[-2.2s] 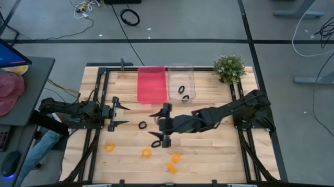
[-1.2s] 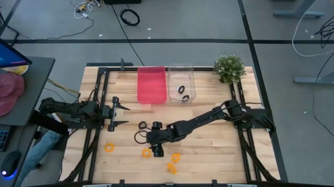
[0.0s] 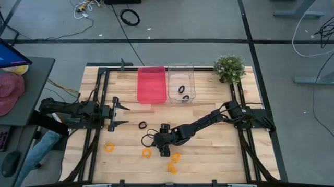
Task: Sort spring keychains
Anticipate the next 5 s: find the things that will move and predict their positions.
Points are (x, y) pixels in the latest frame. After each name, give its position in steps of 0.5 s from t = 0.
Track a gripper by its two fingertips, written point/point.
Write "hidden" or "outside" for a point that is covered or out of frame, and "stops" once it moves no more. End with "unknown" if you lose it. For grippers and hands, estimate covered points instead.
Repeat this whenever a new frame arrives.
black spring keychain: (156, 144) hidden hidden hidden (147, 110) stops
robot's right gripper: (158, 148)/(159, 137) (159, 142)/(159, 141) (156, 139)/(156, 138) (151, 114)/(151, 114) (153, 92)/(153, 92) (153, 94)/(153, 94) (153, 106)/(154, 105) (155, 133)/(155, 132) (158, 145)/(158, 143) (170, 144)/(170, 143) (172, 153)/(173, 147)

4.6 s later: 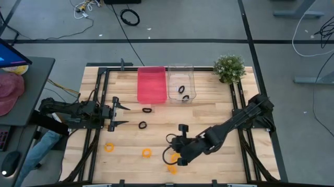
orange spring keychain: (176, 157) hidden hidden hidden hidden (159, 113) (155, 103) (153, 91) (152, 82) (152, 79) hidden
robot's right gripper: (170, 145)/(170, 144) (172, 155)/(173, 148) (176, 158)/(176, 150) (179, 154)/(179, 153) (172, 139)/(172, 138) (161, 116)/(161, 116) (159, 99)/(159, 99) (157, 87)/(157, 87) (154, 80)/(154, 79) (154, 77)/(155, 76) (153, 79)/(156, 74)

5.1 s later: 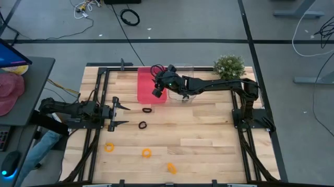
robot's right gripper: (153, 80)/(157, 74) (151, 89)/(155, 82) (148, 107)/(151, 100) (150, 135)/(151, 126) (154, 157)/(155, 148) (163, 182)/(162, 172) (164, 172)/(165, 164) (170, 168)/(171, 161) (173, 163)/(173, 157) (173, 159)/(173, 158) (169, 147)/(169, 147)

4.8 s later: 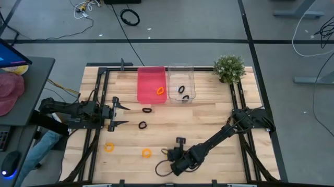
robot's right gripper: (171, 152)/(171, 152) (167, 141)/(168, 140) (164, 122)/(164, 121) (160, 107)/(160, 106) (159, 97)/(159, 96) (156, 89)/(157, 88) (156, 86)/(157, 84) (156, 86)/(158, 81) (157, 84)/(158, 77) (162, 92)/(164, 85) (184, 96)/(185, 88)

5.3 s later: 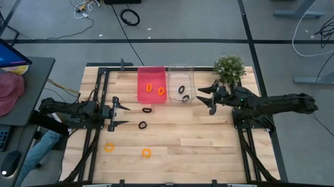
robot's left gripper: (131, 110)/(129, 121) (131, 110)/(129, 121) (131, 110)/(129, 121) (131, 110)/(129, 121) (131, 110)/(129, 121) (131, 110)/(129, 121) (131, 110)/(129, 121) (128, 107)/(126, 118) (110, 113)/(101, 124) (127, 133)/(119, 144) (122, 135)/(119, 147)
robot's right gripper: (196, 96)/(197, 89) (210, 97)/(210, 90) (221, 98)/(221, 90) (222, 98)/(221, 91) (213, 102)/(214, 94) (208, 106)/(209, 99) stops

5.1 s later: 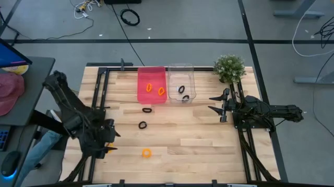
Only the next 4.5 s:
orange spring keychain: (109, 148) (109, 148) (109, 148) (109, 148) (109, 148) (109, 148) (110, 148) (110, 146) (117, 143) (127, 139)
robot's left gripper: (120, 135)/(117, 147) (109, 137)/(112, 147) (108, 143)/(111, 154) (111, 135)/(115, 145) (109, 136)/(114, 146) (106, 136)/(111, 145) (104, 137)/(110, 146) (106, 138)/(110, 144) (109, 144)/(110, 145) (125, 137)/(125, 137)

